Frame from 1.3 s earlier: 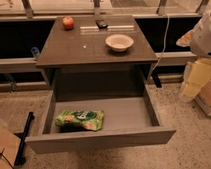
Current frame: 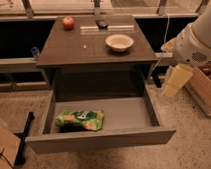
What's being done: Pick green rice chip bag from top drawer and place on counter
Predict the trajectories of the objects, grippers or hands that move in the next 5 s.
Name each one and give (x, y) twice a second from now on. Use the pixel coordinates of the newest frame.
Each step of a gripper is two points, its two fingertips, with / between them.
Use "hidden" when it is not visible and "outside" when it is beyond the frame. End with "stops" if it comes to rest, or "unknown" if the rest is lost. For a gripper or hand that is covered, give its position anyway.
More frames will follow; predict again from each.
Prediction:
green rice chip bag: (80, 120) (80, 120) (80, 120) (80, 120) (80, 120) (80, 120) (80, 120) (80, 120) (78, 119) (80, 115) (82, 111)
robot gripper: (165, 98)/(162, 49) (148, 102)/(149, 58) (122, 107)/(130, 67) (100, 112)/(114, 79) (88, 116)/(104, 87) (80, 120)/(97, 93) (72, 125)/(90, 99) (67, 127)/(85, 105) (66, 127)/(78, 112) (70, 119)/(79, 108) (75, 111)/(80, 104)

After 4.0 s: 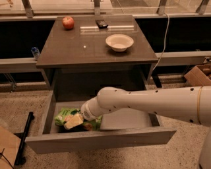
green rice chip bag: (78, 119) (80, 115) (82, 111) (87, 102) (96, 78) (100, 58) (92, 50) (85, 43) (82, 41) (81, 43) (80, 48)
robot gripper: (66, 127)/(78, 112) (70, 119)/(79, 108) (75, 111)/(80, 104) (81, 99)/(85, 95) (91, 75)/(95, 71) (95, 56)/(98, 50) (88, 48)/(91, 43) (81, 41)/(84, 36) (78, 39)/(81, 35) (76, 41)/(79, 36) (72, 48)/(82, 31)

